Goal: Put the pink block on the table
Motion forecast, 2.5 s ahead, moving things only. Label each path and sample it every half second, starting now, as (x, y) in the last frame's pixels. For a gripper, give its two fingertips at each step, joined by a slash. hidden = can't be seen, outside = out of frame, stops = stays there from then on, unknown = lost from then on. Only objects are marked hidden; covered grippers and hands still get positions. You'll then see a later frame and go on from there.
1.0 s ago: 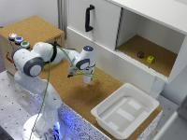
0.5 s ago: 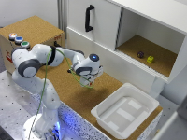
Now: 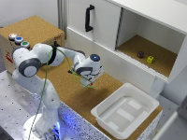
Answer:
gripper: (91, 84)/(94, 82) (93, 83)/(96, 81) (95, 83)/(97, 81) (93, 83)/(98, 77) (91, 78)/(88, 72) (91, 78)/(86, 73)

